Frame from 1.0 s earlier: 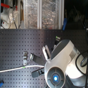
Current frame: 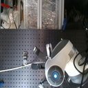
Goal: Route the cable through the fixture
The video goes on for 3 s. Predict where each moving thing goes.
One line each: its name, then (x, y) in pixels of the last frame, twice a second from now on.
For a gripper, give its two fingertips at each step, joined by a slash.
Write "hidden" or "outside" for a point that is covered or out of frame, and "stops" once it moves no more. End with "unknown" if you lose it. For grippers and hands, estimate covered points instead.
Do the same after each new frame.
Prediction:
white cable with green marker: (43, 63) (42, 65) (41, 67) (41, 65) stops
robot's right gripper: (50, 60)/(50, 59) (48, 63)/(48, 62) (47, 63)/(46, 62) (45, 62)/(45, 61) (43, 62)/(43, 61) (43, 61)/(43, 60) (44, 63)/(44, 62)

